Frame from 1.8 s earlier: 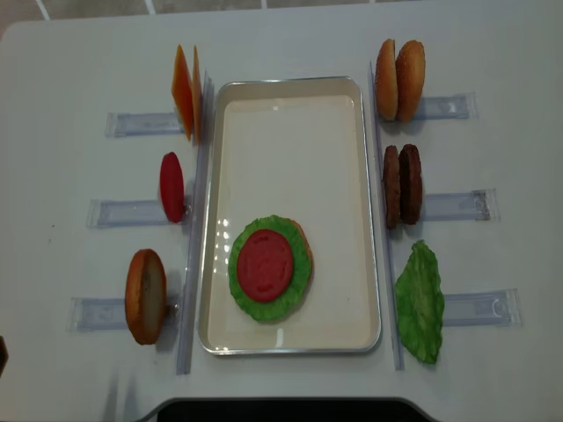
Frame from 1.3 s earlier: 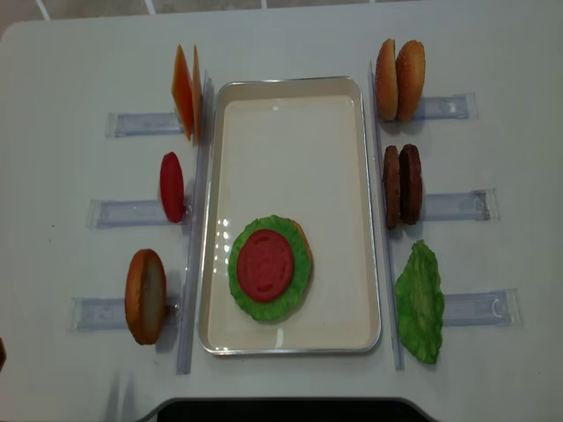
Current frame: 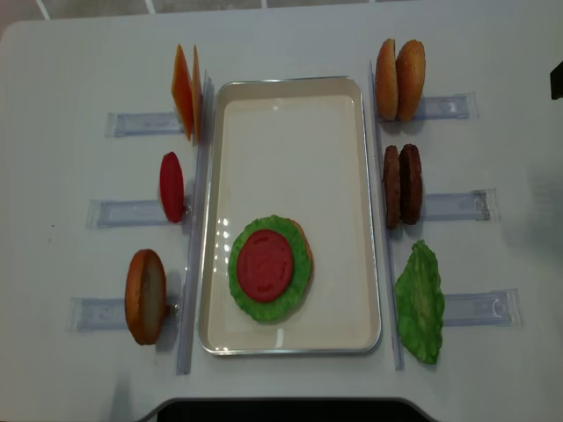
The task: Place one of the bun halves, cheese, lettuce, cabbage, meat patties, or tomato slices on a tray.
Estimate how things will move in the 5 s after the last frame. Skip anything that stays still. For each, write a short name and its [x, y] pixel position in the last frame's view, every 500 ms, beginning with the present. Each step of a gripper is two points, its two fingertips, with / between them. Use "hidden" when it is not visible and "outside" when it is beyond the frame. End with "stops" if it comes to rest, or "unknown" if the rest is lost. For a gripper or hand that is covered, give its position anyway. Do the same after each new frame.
robot's right gripper: outside [515, 132]/[543, 129] [379, 143]/[413, 139] [376, 157]/[411, 153] [375, 168]/[409, 163] [370, 166]/[403, 162] [375, 172]/[408, 167] [368, 169]/[401, 163] [366, 170]/[399, 164] [365, 183]/[398, 177] [365, 185]/[398, 179]

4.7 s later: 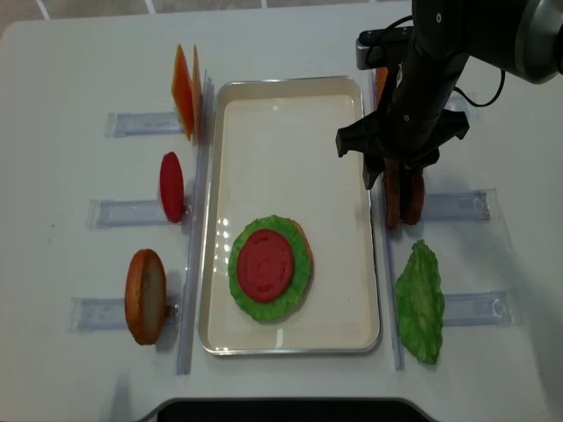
brown meat patty: [392, 187] [394, 178] [396, 169] [403, 191] [413, 235] [345, 251] [278, 261] [262, 240] [272, 250] [270, 256] [267, 257]
robot's right gripper: [365, 185]/[397, 179] [371, 184]/[397, 178] [390, 175]/[400, 172] [402, 144]/[415, 141] [402, 217]/[416, 214] [325, 245]/[337, 243] [240, 256]/[251, 254] [229, 232]/[236, 233] [246, 242]/[253, 241] [245, 254]/[252, 253] [240, 252]/[246, 252]

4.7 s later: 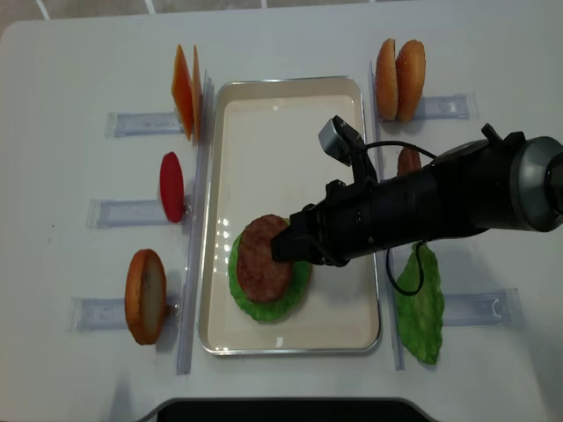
brown meat patty: [265, 258] [269, 256] [273, 256] [277, 257] stops
robot's right gripper: [238, 253]/[244, 252] [243, 250]/[250, 250] [241, 249]/[255, 249] [247, 242]/[281, 238] [273, 220]/[310, 207] [294, 178]/[331, 160] [519, 177]/[558, 164] outside outside outside outside

